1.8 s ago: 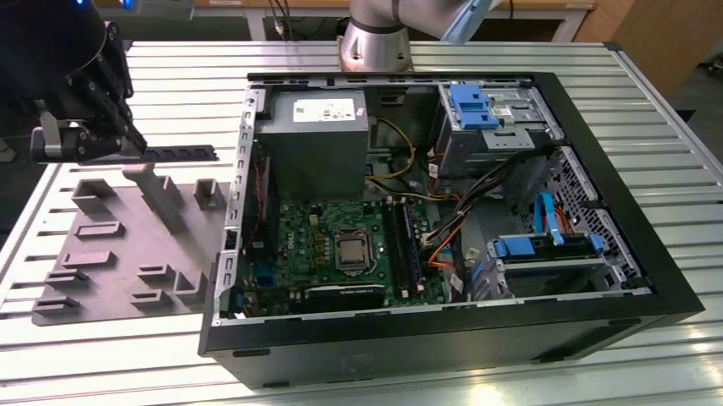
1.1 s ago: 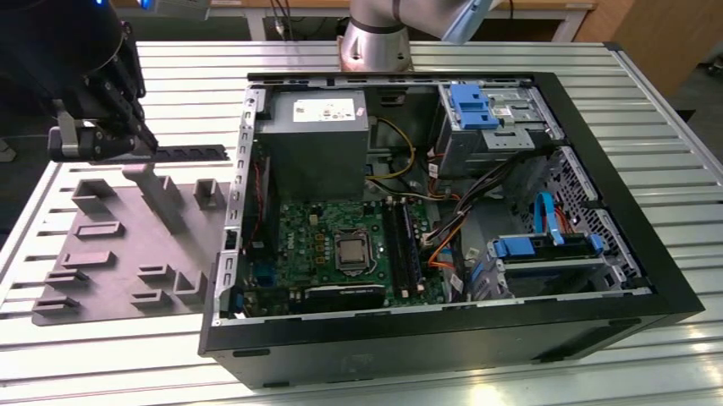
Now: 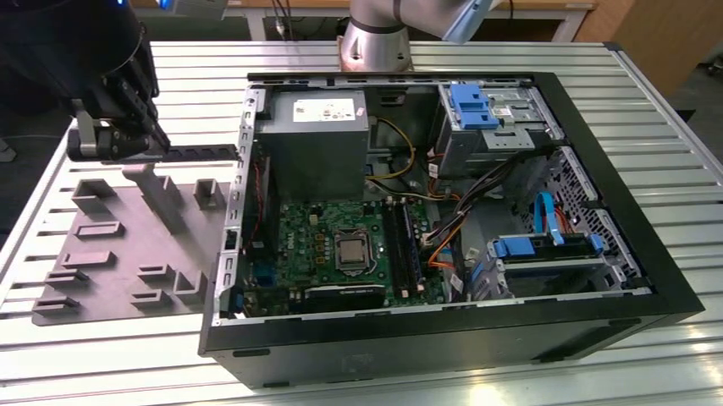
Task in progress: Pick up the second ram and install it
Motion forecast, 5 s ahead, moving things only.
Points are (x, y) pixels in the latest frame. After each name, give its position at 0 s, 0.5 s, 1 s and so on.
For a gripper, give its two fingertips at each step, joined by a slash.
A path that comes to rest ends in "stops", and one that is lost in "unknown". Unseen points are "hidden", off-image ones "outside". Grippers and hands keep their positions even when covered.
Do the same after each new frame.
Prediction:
RAM stick: (171, 155) (176, 155) (182, 154) (187, 154) (192, 154) (197, 153) (202, 153) (207, 153) (212, 153) (217, 152) (224, 152)
gripper: (156, 153)/(156, 154) (162, 153)/(162, 154) (167, 153)/(167, 154) (173, 152)/(172, 154) (178, 152)/(178, 153) (184, 152)/(184, 153) (190, 152)/(190, 153) (195, 152)/(195, 153) (200, 151)/(200, 153) (206, 151)/(206, 152) (214, 151)/(214, 152)

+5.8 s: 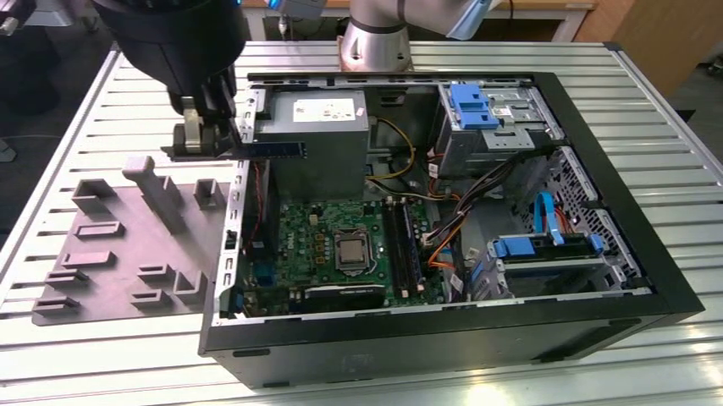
RAM stick: (235, 152) (243, 151) (249, 151) (254, 151) (259, 151) (265, 151) (269, 151) (273, 151) (278, 150) (284, 150) (291, 149)
gripper: (228, 150)/(228, 152) (236, 150)/(236, 151) (243, 150)/(242, 151) (248, 150)/(248, 151) (254, 149)/(254, 151) (259, 149)/(259, 150) (263, 149)/(263, 150) (267, 149)/(267, 150) (272, 149)/(272, 150) (278, 148)/(278, 150) (285, 148)/(285, 149)

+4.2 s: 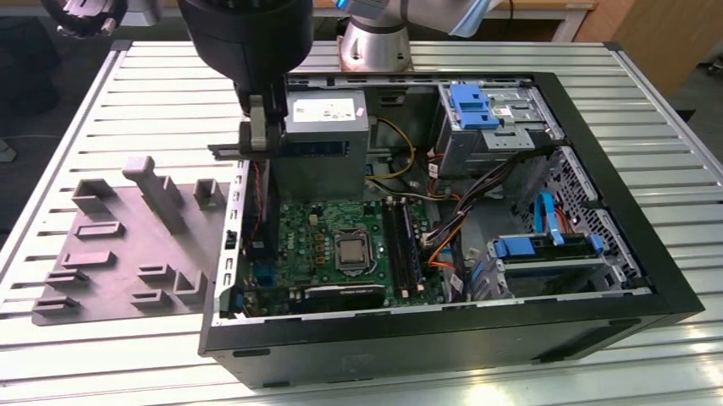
RAM stick: (280, 150) (286, 150) (294, 149) (301, 149) (307, 148) (312, 148) (318, 148) (321, 149) stops
gripper: (274, 148)/(274, 150) (280, 148)/(280, 149) (289, 148)/(289, 149) (296, 148)/(296, 149) (306, 147)/(306, 148) (314, 147)/(314, 148) stops

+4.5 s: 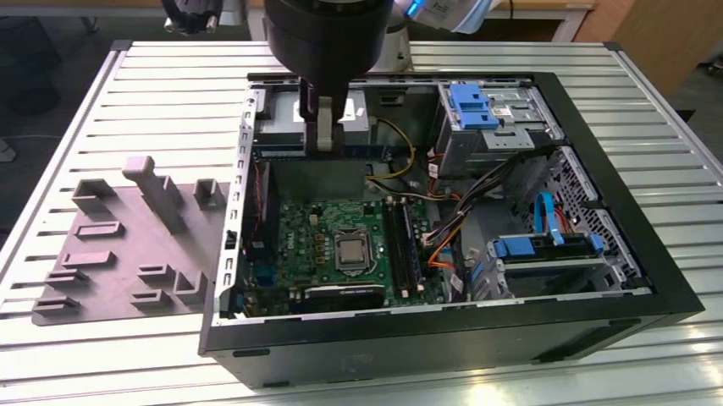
RAM stick: (322, 152) (322, 153) (323, 154) (323, 155) (323, 155) (325, 156) (328, 156) (330, 156) (334, 156) (338, 156) (342, 158)
gripper: (317, 151)/(317, 152) (317, 151)/(317, 152) (319, 152)/(319, 153) (320, 153)/(320, 154) (320, 153)/(320, 154) (322, 154)/(322, 155) (325, 154)/(325, 155) (328, 154)/(328, 155) (332, 155)/(332, 156) (337, 155)/(337, 156) (341, 156)/(341, 157)

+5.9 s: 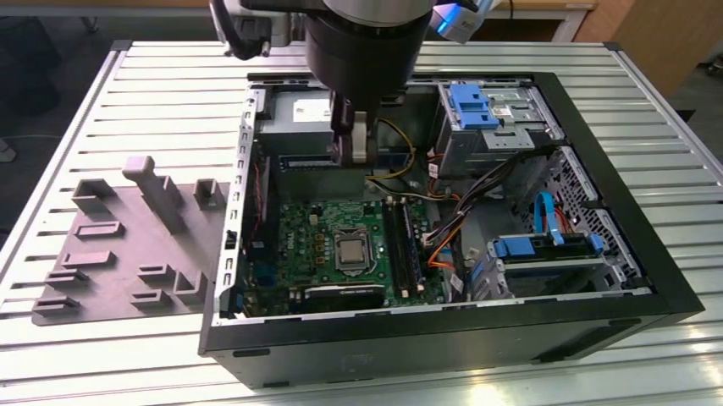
RAM stick: (343, 162) (344, 166) (345, 170) (347, 174) (350, 177) (352, 180) (354, 182) (356, 184) stops
gripper: (343, 160)/(343, 161) (344, 164)/(344, 165) (345, 168)/(345, 169) (347, 172)/(347, 173) (349, 176)/(349, 177) (351, 178)/(351, 179) (352, 179)/(352, 180) (355, 182)/(356, 183) stops

